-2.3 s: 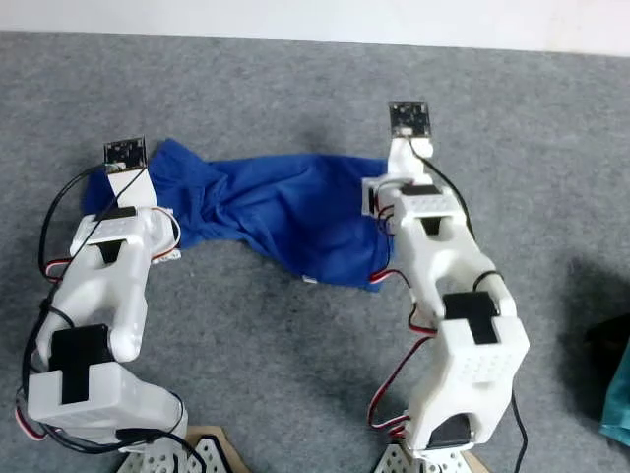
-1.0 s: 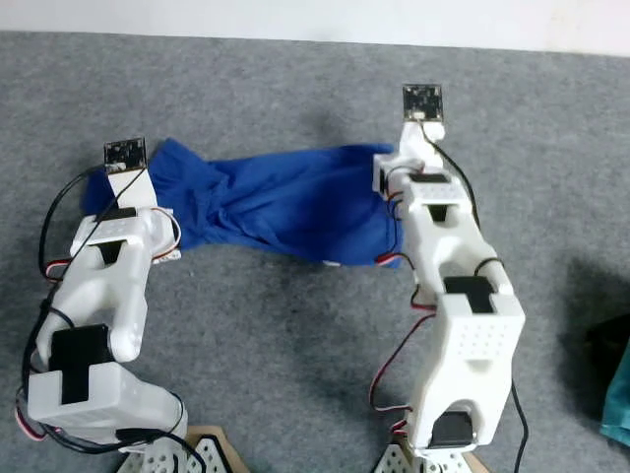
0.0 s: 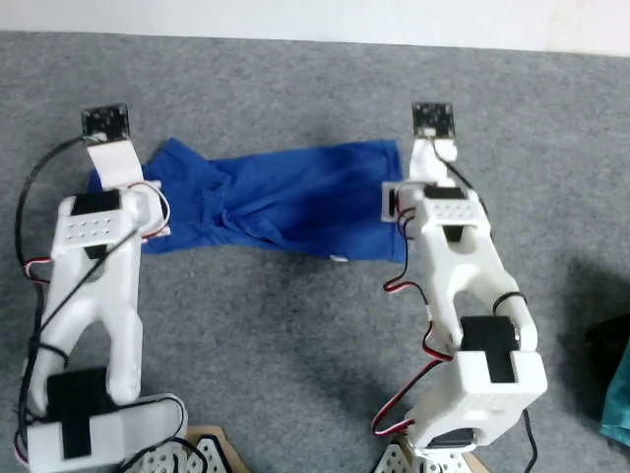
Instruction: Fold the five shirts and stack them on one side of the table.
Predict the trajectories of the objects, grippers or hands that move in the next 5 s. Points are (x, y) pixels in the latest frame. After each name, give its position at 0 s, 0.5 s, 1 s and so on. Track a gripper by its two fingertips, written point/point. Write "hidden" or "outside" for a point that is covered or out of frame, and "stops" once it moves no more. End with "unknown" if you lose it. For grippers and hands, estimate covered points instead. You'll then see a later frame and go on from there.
blue shirt: (248, 201) (248, 201) (249, 201) (259, 198) (291, 192) (266, 190) (240, 188) (234, 190) (233, 193) stops
left gripper: (127, 202)/(141, 199) (90, 209)/(104, 205) (56, 235)/(68, 230) (12, 253)/(23, 245) outside outside outside outside outside outside outside
right gripper: (397, 210)/(423, 208) (387, 215)/(413, 213) (386, 208)/(399, 207) (402, 201)/(413, 200) (426, 188)/(437, 189) (331, 174)/(342, 172) (236, 160)/(247, 155) (196, 166)/(211, 154) (209, 186)/(227, 172) (283, 223)/(298, 213) (356, 260)/(369, 254)

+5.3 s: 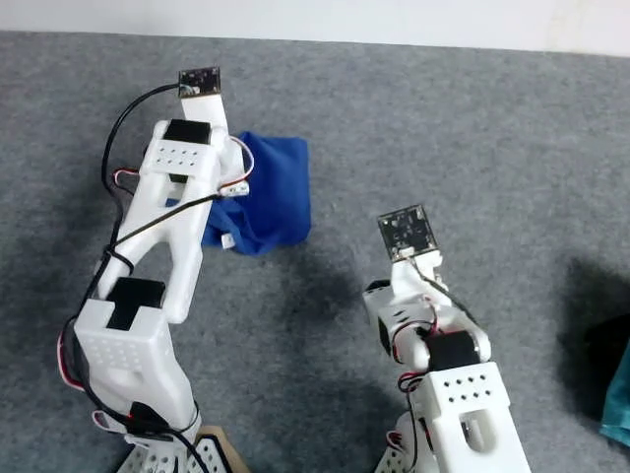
blue shirt: (237, 196) (235, 199) (233, 201) (231, 204) stops
left gripper: (203, 178)/(215, 178) (147, 207)/(161, 206) (130, 221)/(145, 219) (139, 224)/(153, 222) (149, 228)/(160, 226) (156, 196)/(174, 194) (210, 205)/(230, 207) (184, 186)/(202, 185) (152, 166)/(170, 161) (179, 187)/(201, 185) (206, 204)/(220, 204)

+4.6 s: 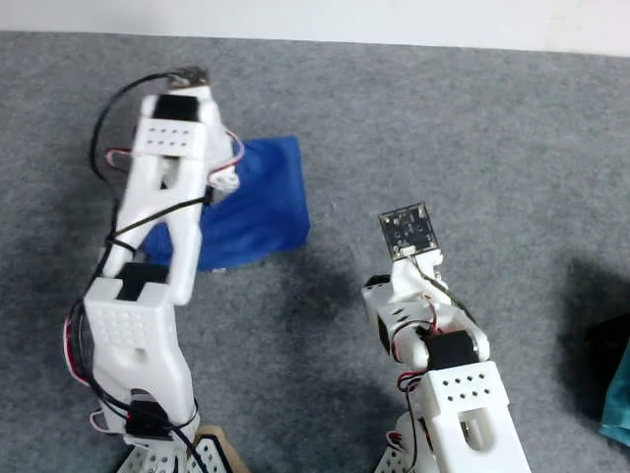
blue shirt: (228, 206) (227, 206) (226, 205) (225, 204) (224, 203) (223, 202) (222, 202) (222, 202) (218, 202) (214, 204) (296, 178)
left gripper: (189, 193)/(211, 192) (211, 207)/(222, 207) (185, 185)/(197, 184) (163, 170)/(175, 167) (144, 166)/(159, 161) (126, 161)/(144, 155) (114, 165)/(132, 159) (107, 218)/(124, 212) (122, 248)/(135, 243) (128, 253)/(139, 248) (128, 253)/(139, 248)
right gripper: (400, 281)/(411, 278) (400, 281)/(411, 278) (400, 281)/(411, 278) (391, 272)/(404, 269) (368, 250)/(385, 246) (345, 228)/(366, 222) (298, 203)/(325, 195) (284, 201)/(308, 195) (280, 198)/(291, 195) (282, 195)/(292, 192) (362, 151)/(373, 149)

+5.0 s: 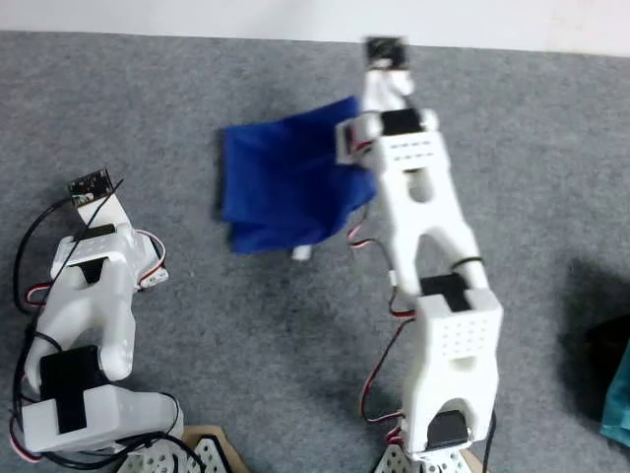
blue shirt: (296, 178) (411, 149) (509, 196) (606, 244) hidden hidden hidden hidden (627, 351) (628, 369) (627, 381)
right gripper: (362, 151)/(373, 149) (470, 130)/(480, 132) outside outside outside outside outside outside outside outside outside

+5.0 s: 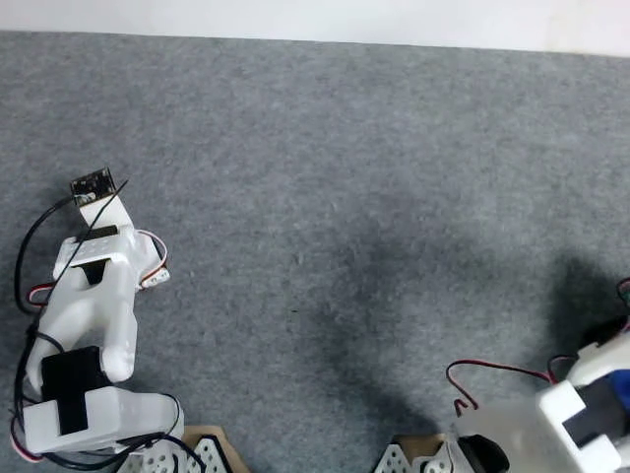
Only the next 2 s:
left gripper: (129, 252)/(140, 247) (123, 270)/(134, 265) (117, 288)/(129, 283) (119, 306)/(131, 302) (126, 324)/(138, 320)
right gripper: outside outside (494, 305)/(507, 306) (477, 316)/(490, 318) (449, 336)/(461, 336)

